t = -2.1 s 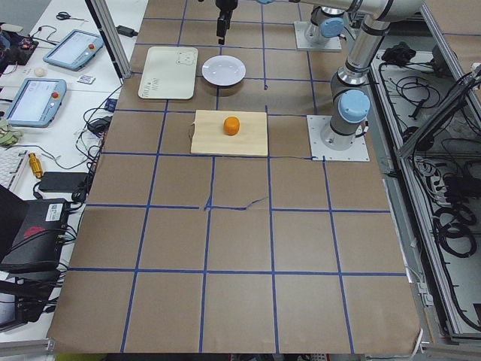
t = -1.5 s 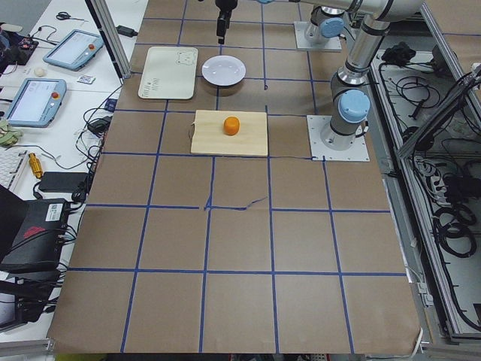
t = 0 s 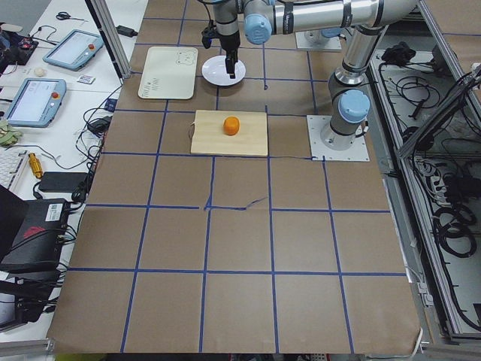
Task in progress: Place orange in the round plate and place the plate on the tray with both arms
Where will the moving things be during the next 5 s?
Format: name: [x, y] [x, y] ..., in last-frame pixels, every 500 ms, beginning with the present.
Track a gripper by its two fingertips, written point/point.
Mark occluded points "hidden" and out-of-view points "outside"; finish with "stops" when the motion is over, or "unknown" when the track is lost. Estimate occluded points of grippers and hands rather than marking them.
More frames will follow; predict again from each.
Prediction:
orange: [232, 126] [232, 126] [232, 126] [232, 126] [230, 119] [227, 101] [224, 83] [224, 72] stops
right gripper: [232, 78]/[231, 71] [231, 99]/[230, 90] [230, 119]/[230, 109] [230, 130]/[230, 120] [229, 124]/[230, 114] [227, 106]/[227, 97] [225, 88]/[224, 79] [227, 77]/[224, 68] [228, 73]/[225, 65] stops

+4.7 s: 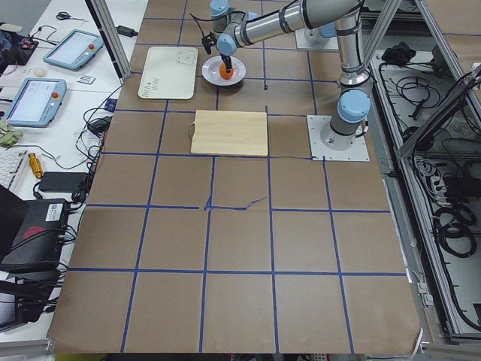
orange: [226, 71] [226, 71] [226, 71] [226, 71] [226, 71] [226, 71] [223, 71] [220, 71] [216, 70] [186, 63] [167, 65]
white round plate: [223, 71] [223, 71] [223, 71] [223, 71] [223, 71] [223, 71] [220, 69] [217, 68] [213, 66] [190, 58] [172, 61]
left gripper: outside outside outside [234, 40]/[234, 35] [231, 51]/[231, 47] [229, 62]/[229, 57] [225, 61]/[225, 56] [221, 59]/[221, 56] [216, 56]/[216, 54] [195, 49]/[195, 47] [178, 52]/[178, 50]
right gripper: [228, 73]/[226, 65] [226, 67]/[225, 59] [227, 57]/[227, 50] [226, 54]/[226, 47] [223, 56]/[223, 49] [219, 58]/[220, 51] [219, 54]/[220, 47] [219, 50]/[220, 44] stops

